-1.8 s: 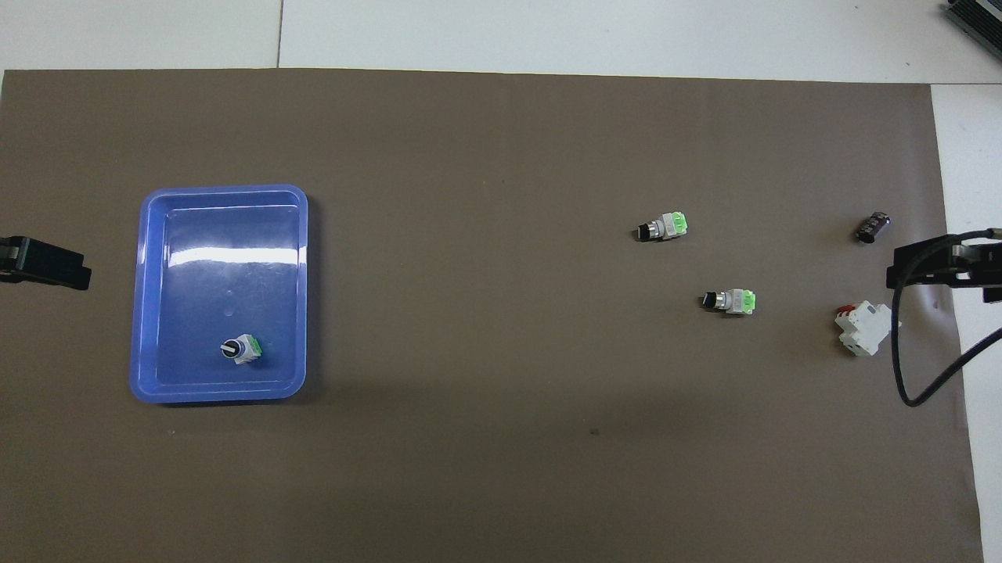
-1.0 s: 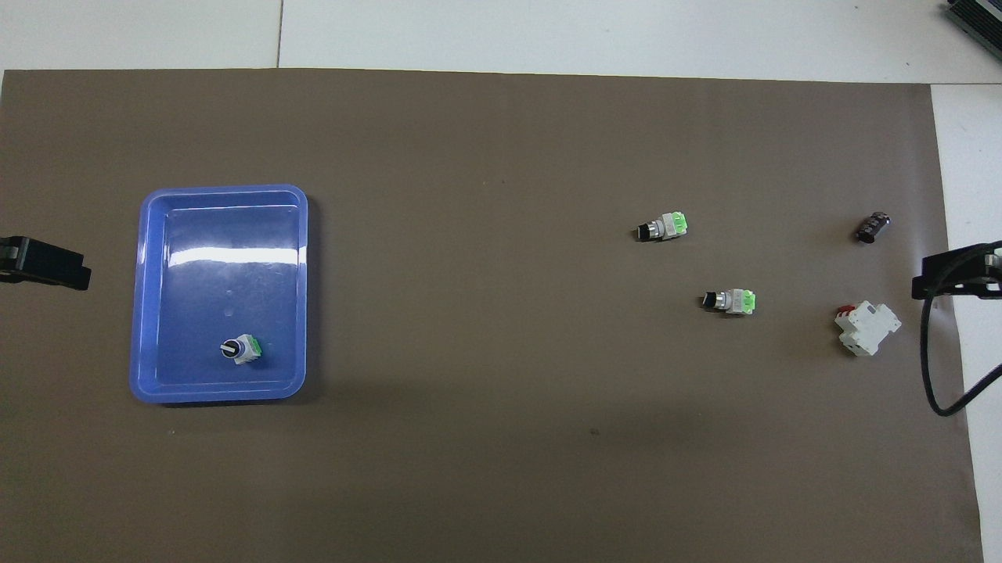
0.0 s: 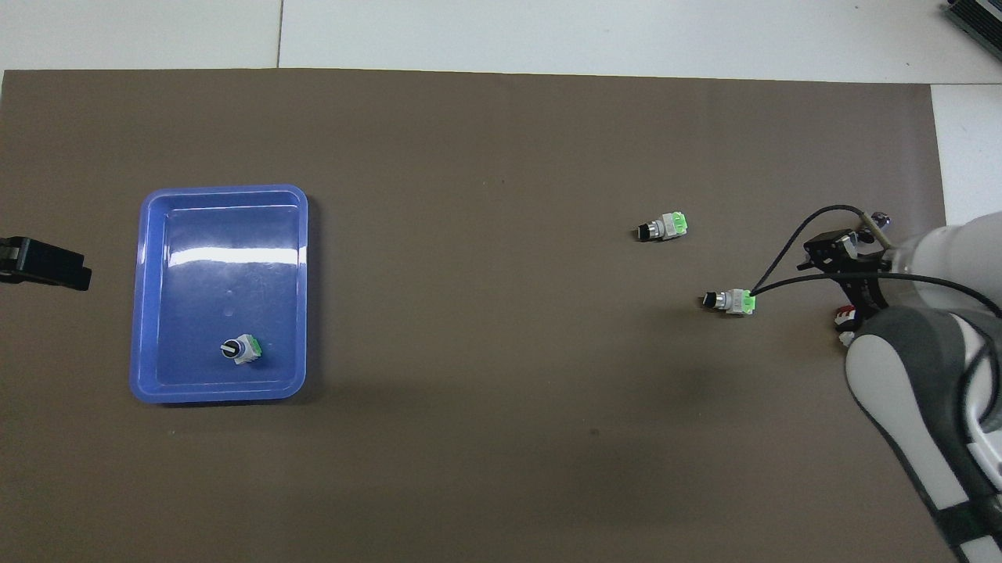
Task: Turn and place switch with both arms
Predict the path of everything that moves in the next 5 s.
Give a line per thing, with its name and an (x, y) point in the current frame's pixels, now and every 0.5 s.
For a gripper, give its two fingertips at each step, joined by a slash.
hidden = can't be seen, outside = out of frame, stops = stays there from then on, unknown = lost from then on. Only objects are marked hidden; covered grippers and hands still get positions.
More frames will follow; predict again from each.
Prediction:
green and white rotary switch with black knob: (730, 302) (730, 302) (730, 302) (730, 301) (687, 288) (634, 278) (560, 301) (491, 317) (405, 297) (378, 303) (378, 307)
robot's left gripper: (78, 278)/outside (78, 278)/outside (78, 278)/outside (78, 278)/outside (78, 278)/outside (78, 278)/outside (78, 286)/outside (169, 294)/(82, 309) (278, 271)/(224, 342) (293, 225)/(302, 315) (264, 219)/(301, 279)
robot's right gripper: (842, 320)/(806, 263) (754, 302)/(748, 246) (745, 317)/(739, 263) (744, 318)/(736, 280) (736, 311)/(730, 288) (630, 287)/(625, 259) (559, 322)/(555, 288) (484, 336)/(481, 300) (389, 320)/(394, 283) (375, 325)/(380, 287) (375, 325)/(380, 288)

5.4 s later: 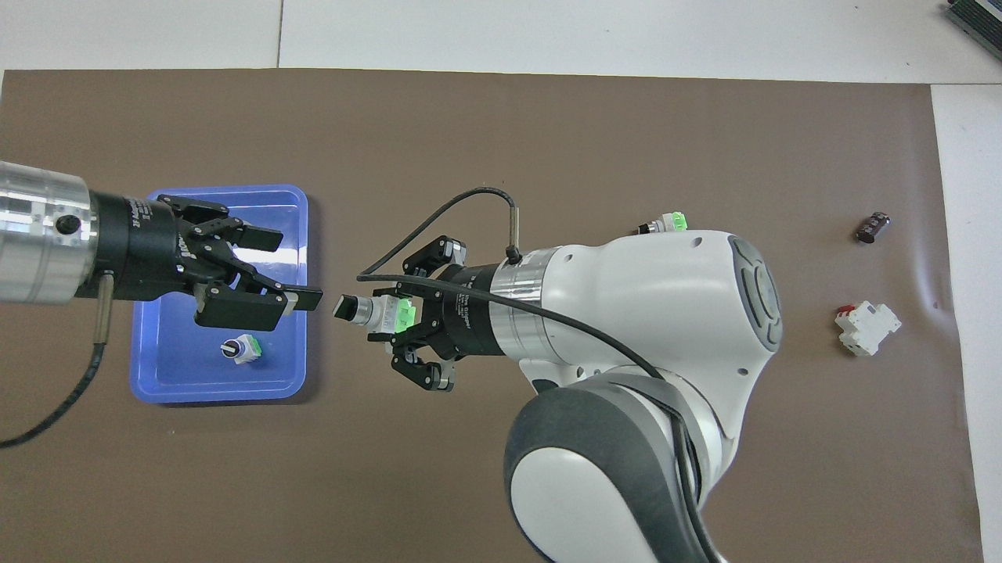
green and white rotary switch with black knob: (379, 313) (380, 311) (380, 310) (380, 310) (380, 312) (380, 315) (380, 323) (379, 338) (377, 352) (376, 362) (375, 367)
robot's left gripper: (278, 243)/(313, 295) (320, 274)/(343, 311) (341, 290)/(353, 309) (345, 298)/(349, 304) (345, 299)/(349, 305) (345, 301)/(349, 308) (346, 310)/(348, 319) (346, 327)/(346, 337) (345, 342)/(342, 352) (344, 355)/(340, 364) (344, 359)/(338, 368)
robot's right gripper: (376, 334)/(380, 297) (375, 332)/(380, 295) (376, 331)/(381, 294) (376, 333)/(381, 296) (376, 333)/(381, 296) (375, 336)/(380, 299) (375, 344)/(379, 306) (375, 359)/(379, 321) (374, 371)/(377, 333) (374, 382)/(376, 344) (374, 385)/(375, 346)

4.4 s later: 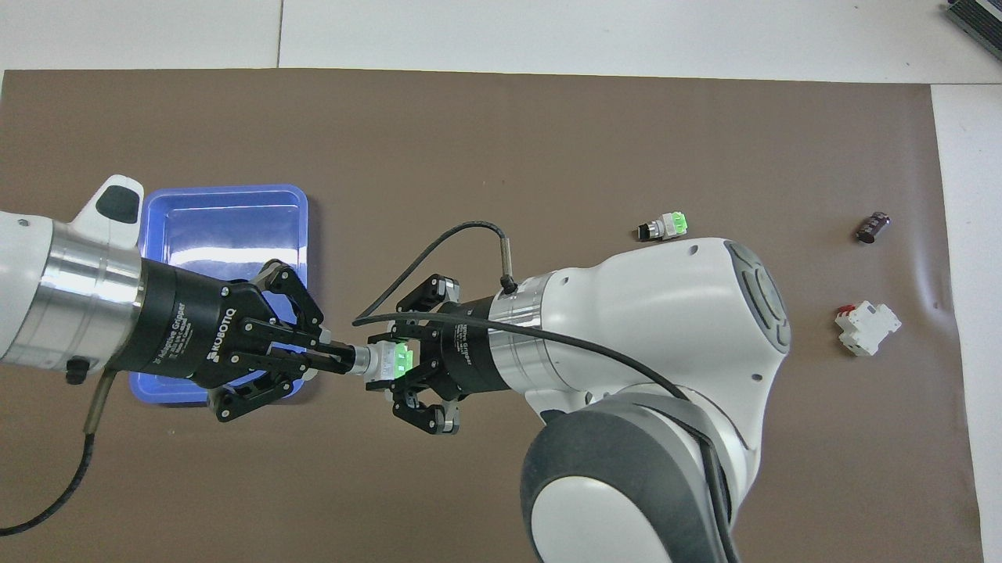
green and white rotary switch with black knob: (376, 361) (375, 366) (374, 371) (371, 378) (371, 378) (372, 417) (364, 420) (340, 385) (294, 349) (244, 314) (207, 305)
robot's left gripper: (344, 353)/(340, 363) (344, 359)/(339, 368) (342, 367)/(336, 374) (337, 377)/(331, 383) (337, 378)/(330, 384) (346, 413)/(339, 419) (336, 428)/(329, 434) (319, 383)/(312, 387) (274, 357)/(266, 358) (229, 311)/(222, 311) (177, 296)/(171, 295)
robot's right gripper: (374, 381)/(376, 342) (374, 385)/(375, 346) (372, 391)/(374, 352) (369, 398)/(370, 359) (368, 399)/(369, 360) (392, 425)/(380, 337) (473, 365)/(450, 277) (568, 316)/(517, 253) (749, 264)/(677, 231) (919, 256)/(831, 245) (998, 268)/(905, 259)

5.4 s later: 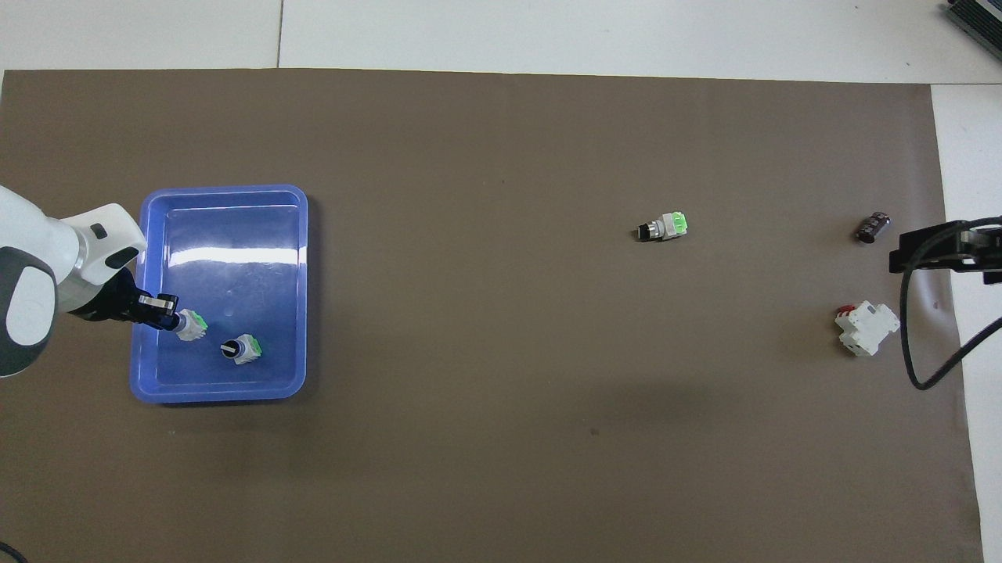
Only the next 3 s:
green and white rotary switch with black knob: (188, 324) (194, 344) stops
robot's left gripper: (168, 322)/(162, 322) (175, 342)/(168, 341) (186, 310)/(144, 305) (180, 264)/(105, 247) (119, 253)/(29, 234) (79, 266)/outside (89, 279)/outside

